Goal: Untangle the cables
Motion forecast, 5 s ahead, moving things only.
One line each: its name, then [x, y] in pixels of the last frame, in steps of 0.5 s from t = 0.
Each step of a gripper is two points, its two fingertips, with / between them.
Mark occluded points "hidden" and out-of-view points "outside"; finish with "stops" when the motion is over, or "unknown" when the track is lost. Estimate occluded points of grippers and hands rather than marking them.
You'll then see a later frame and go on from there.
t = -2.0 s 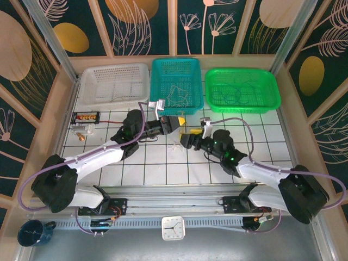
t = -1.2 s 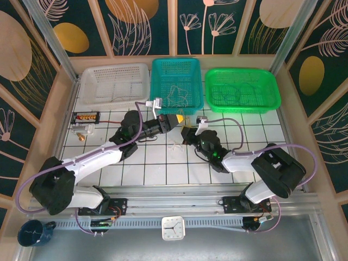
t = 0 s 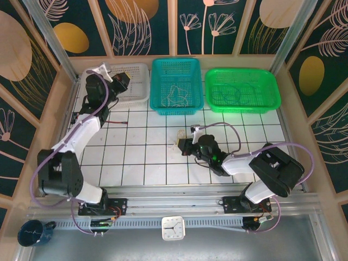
yellow cable: [128, 76] [126, 85] [125, 91] stops
yellow cable: [181, 136] [181, 138] [181, 138] [182, 137] [183, 136] [183, 135] [183, 135] [182, 137] [180, 142] [180, 133] [180, 121]
robot's left gripper: [127, 74]/[127, 74] [124, 72]/[126, 71] [121, 74]/[130, 69] [146, 113]/[152, 110] [168, 128]/[170, 128] [177, 127]/[180, 127] [183, 128]/[184, 128] [181, 124]/[181, 124] [177, 118]/[177, 118] stops
robot's right gripper: [178, 140]/[179, 140] [178, 143]/[178, 143] [180, 142]/[180, 142] [181, 139]/[181, 139] [181, 140]/[181, 140] [180, 140]/[180, 140] [180, 141]/[180, 141] [184, 137]/[187, 136] [190, 135]/[194, 134] [187, 133]/[192, 132] [182, 128]/[187, 127]

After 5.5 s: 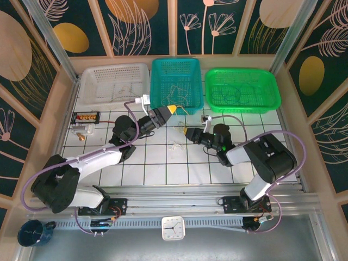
yellow cable: [180, 109] [158, 99] [136, 89] [122, 85] [121, 90] stops
yellow cable: [182, 127] [182, 127] [181, 128] [181, 128] [181, 128] [180, 128] [180, 127] [180, 124] [179, 115] [177, 110] [176, 108]
robot's left gripper: [175, 107]/[175, 107] [169, 101]/[169, 101] [130, 76]/[130, 76] [111, 69]/[115, 67] [109, 67]/[122, 59] [129, 80]/[140, 74] [130, 84]/[140, 78] [138, 100]/[147, 95] [157, 121]/[162, 118] [162, 116]/[164, 114] [166, 113]/[167, 112]
robot's right gripper: [184, 130]/[186, 130] [185, 131]/[188, 131] [188, 129]/[193, 130] [190, 128]/[197, 129] [187, 130]/[194, 131] [183, 130]/[188, 131] [183, 131]/[186, 131] [186, 128]/[186, 128] [185, 122]/[185, 122] [183, 115]/[183, 115] [181, 114]/[181, 114]

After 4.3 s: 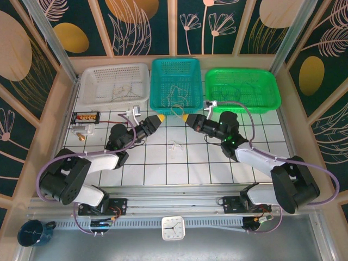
yellow cable: [177, 110] [176, 108] [175, 108] [175, 108] [174, 109] [173, 110] [172, 107] [171, 104] [173, 105] [174, 104] [175, 102]
robot's left gripper: [161, 119]/[164, 116] [165, 114]/[166, 112] [169, 111]/[169, 110] [168, 112]/[169, 110] [167, 112]/[168, 111] [169, 113]/[170, 111] [168, 111]/[168, 111] [168, 95]/[168, 95] [169, 99]/[169, 99] stops
robot's right gripper: [183, 117]/[183, 117] [182, 114]/[182, 114] [181, 113]/[181, 113] [181, 115]/[181, 115] [181, 115]/[181, 115] [179, 116]/[179, 116] [180, 119]/[180, 119] [185, 128]/[187, 128] [184, 113]/[191, 113] [174, 111]/[181, 110] [178, 105]/[183, 107]

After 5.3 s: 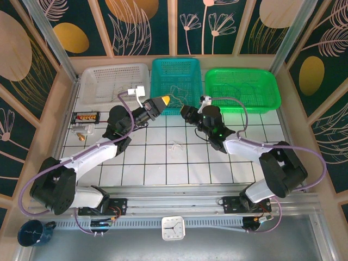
yellow cable: [175, 100] [177, 95] [132, 68] [126, 83] [122, 91] stops
white cable: [176, 146] [176, 146] [176, 146] [176, 146] [176, 146] [176, 146] [175, 145] [170, 127] [167, 115] [181, 97] [186, 90]
robot's left gripper: [168, 97]/[168, 97] [163, 89]/[163, 89] [126, 60]/[126, 60] [114, 60]/[115, 60] [111, 75]/[122, 71] [120, 73]/[133, 67] [132, 96]/[143, 91] [152, 113]/[162, 111] [165, 117]/[170, 116] [161, 114]/[161, 114] [151, 114]/[162, 111]
robot's right gripper: [183, 108]/[185, 109] [188, 112]/[189, 113] [193, 121]/[195, 122] [194, 125]/[197, 126] [185, 135]/[192, 136] [181, 142]/[189, 142] [181, 149]/[183, 149] [177, 130]/[177, 130] [175, 120]/[175, 120] [195, 109]/[195, 109] [192, 81]/[192, 81]

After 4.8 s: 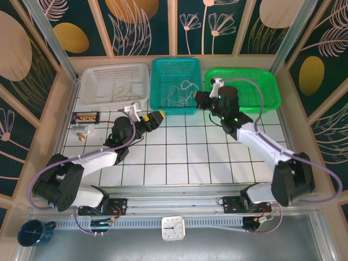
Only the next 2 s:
white cable: [189, 86] [183, 95] stops
robot's left gripper: [155, 114]/[163, 112] [140, 111]/[153, 108] [95, 111]/[114, 105] [88, 129]/[108, 123] [93, 119]/[112, 116]
robot's right gripper: [196, 93]/[196, 93] [186, 82]/[199, 86] [209, 86]/[227, 89] [233, 125]/[252, 128] [238, 115]/[256, 118]

